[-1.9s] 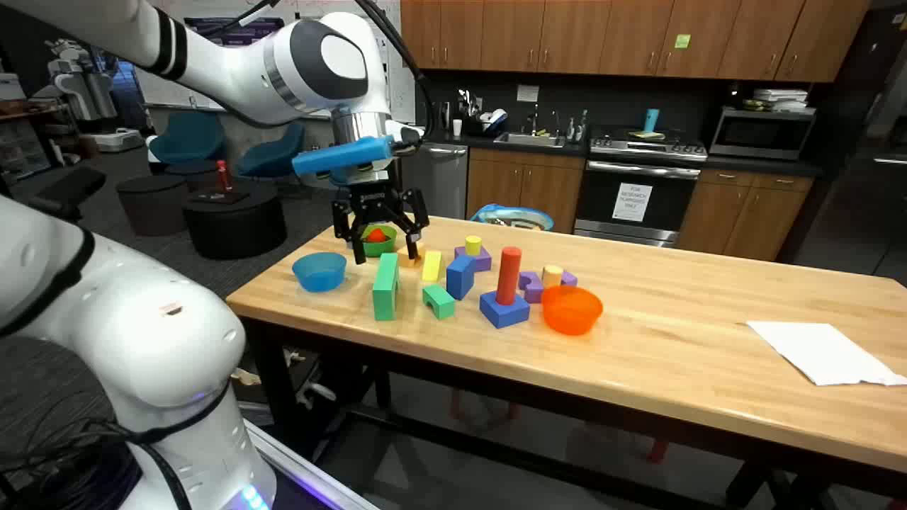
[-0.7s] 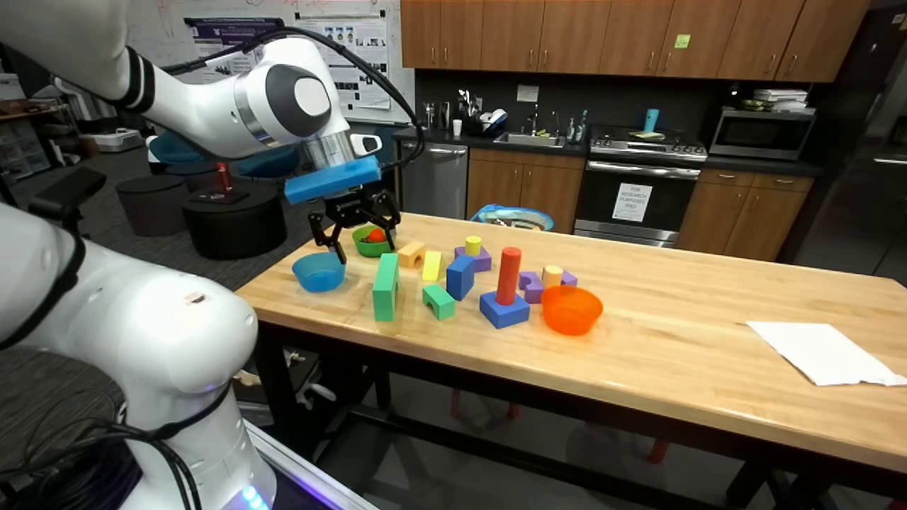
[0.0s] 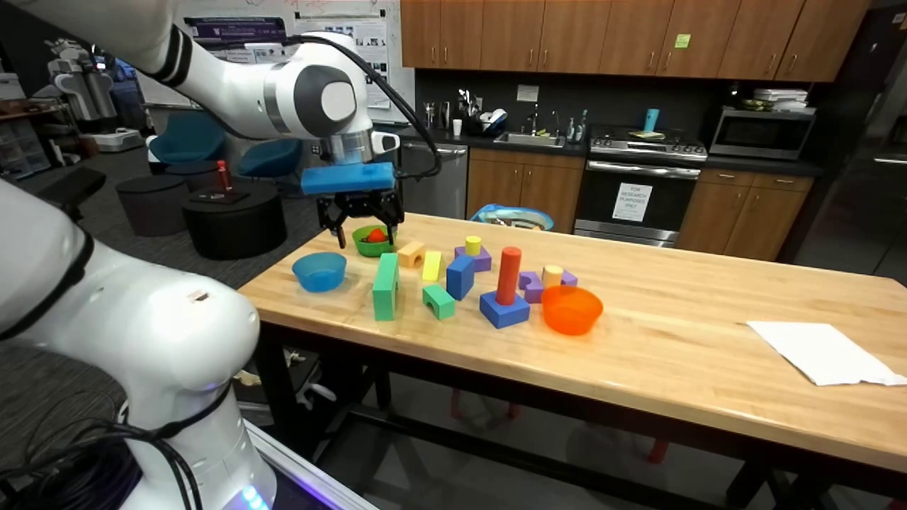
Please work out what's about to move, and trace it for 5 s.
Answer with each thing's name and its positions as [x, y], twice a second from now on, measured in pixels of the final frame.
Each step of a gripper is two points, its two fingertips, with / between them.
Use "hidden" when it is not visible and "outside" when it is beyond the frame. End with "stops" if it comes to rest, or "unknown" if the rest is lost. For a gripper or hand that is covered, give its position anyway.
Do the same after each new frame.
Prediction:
gripper: [390, 244]/[346, 248] [391, 278]/[348, 281] [393, 279]/[350, 282] [392, 277]/[350, 280] [387, 271]/[345, 276] [392, 253]/[350, 261] [403, 251]/[361, 259] [393, 255]/[352, 262] [395, 264]/[357, 270] [395, 267]/[367, 273] [395, 267]/[379, 271]

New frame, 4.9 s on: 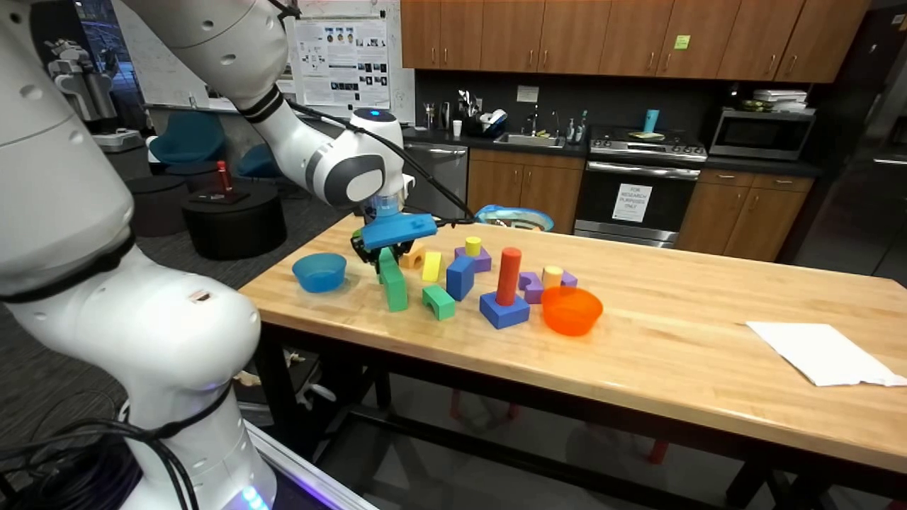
gripper: [395, 267]/[379, 271] [399, 262]/[382, 264] [408, 266]/[391, 266] [410, 266]/[384, 264] [415, 242]/[379, 240] [441, 219]/[404, 216] [463, 233]/[426, 227] [478, 254]/[440, 248] [478, 267]/[441, 261] [478, 272]/[441, 266] [476, 274]/[449, 270]

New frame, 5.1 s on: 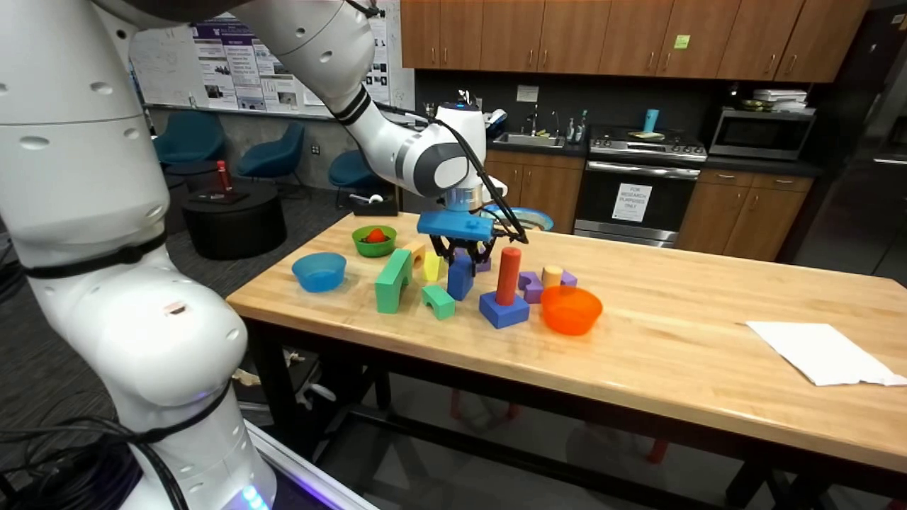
blue rectangular block: [461, 276] [461, 277] [446, 272] [427, 254] [409, 243] [393, 243] [383, 245] [383, 248] [386, 248] stops
gripper: [474, 275]/[453, 272] [471, 275]/[455, 273] [456, 268]/[439, 267] [439, 247]/[422, 249] [415, 236]/[398, 239] [396, 233]/[379, 236] [393, 239]/[375, 242] [392, 241]/[374, 243] [394, 242]/[376, 242] [399, 243]/[382, 243] [402, 247]/[382, 246]

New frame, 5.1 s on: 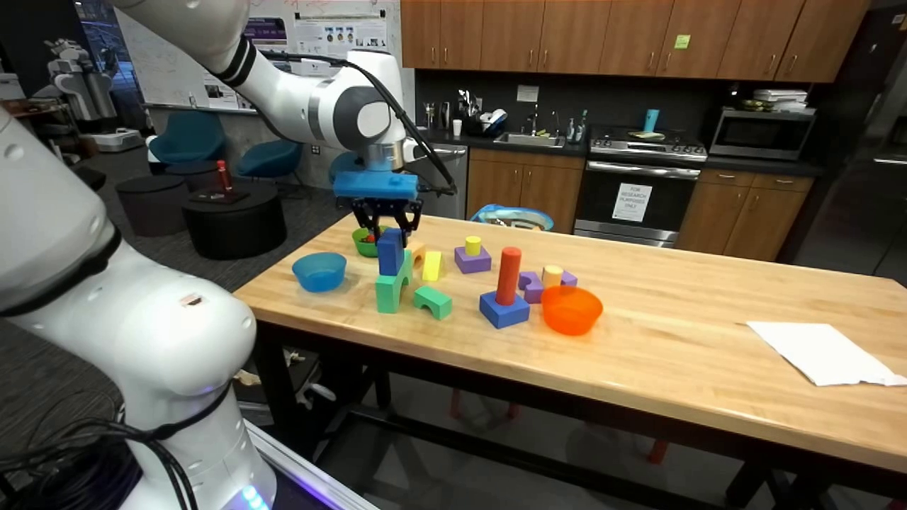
gripper: [404, 247]/[380, 245] [411, 241]/[370, 240] [390, 243]/[345, 243] [391, 241]/[344, 250] [411, 248]/[370, 265] [421, 261]/[386, 279] [422, 257]/[388, 275] [423, 247]/[391, 267] [427, 251]/[397, 269] [441, 260]/[411, 276] [447, 278]/[417, 294]

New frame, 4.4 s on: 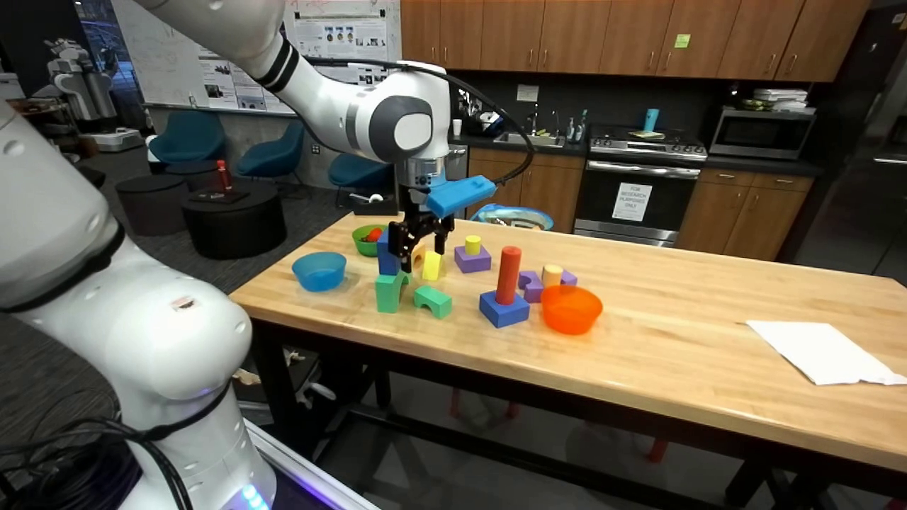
small green arch block: [432, 300] [432, 300] [432, 300] [433, 301] [434, 301] [437, 298] [441, 295] [447, 280] [431, 237] [418, 220] [412, 197]
gripper: [438, 256]/[408, 273] [445, 276]/[415, 291] [450, 281]/[420, 297] [448, 286]/[418, 301] [455, 293]/[426, 307] [457, 294]/[437, 305] [452, 297]/[439, 304] [458, 282]/[445, 288] [441, 241]/[427, 248] [425, 218]/[410, 227] [424, 198]/[409, 208]

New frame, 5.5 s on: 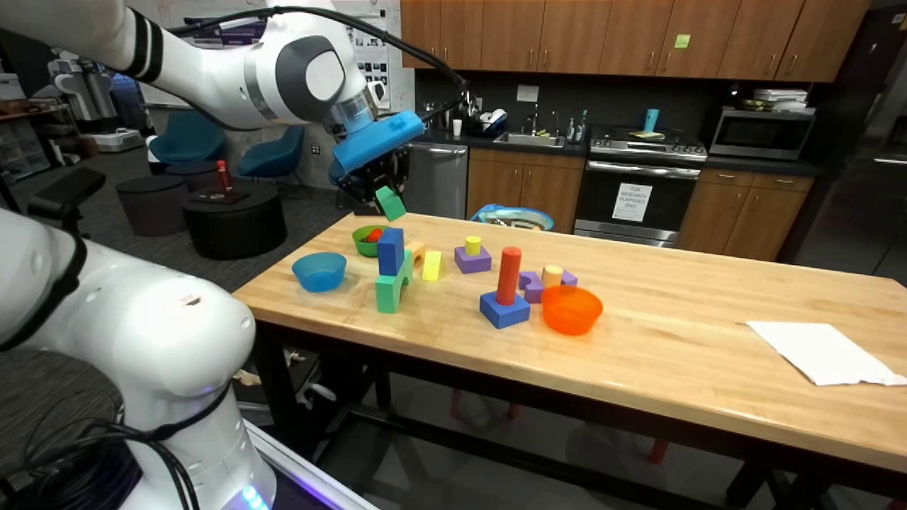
small green arch block: [388, 203] [367, 205] [368, 202] [372, 200] [380, 221] [381, 229] [379, 227] [370, 235] [366, 234] [364, 225] [363, 214]
gripper: [401, 204]/[385, 213] [379, 207]/[361, 216] [363, 206]/[344, 211] [383, 208]/[364, 211] [394, 235]/[375, 237] [392, 235]/[373, 236] [391, 233]/[372, 234] [384, 241]/[365, 242] [378, 239]/[358, 239] [375, 227]/[355, 228] [375, 218]/[356, 219]

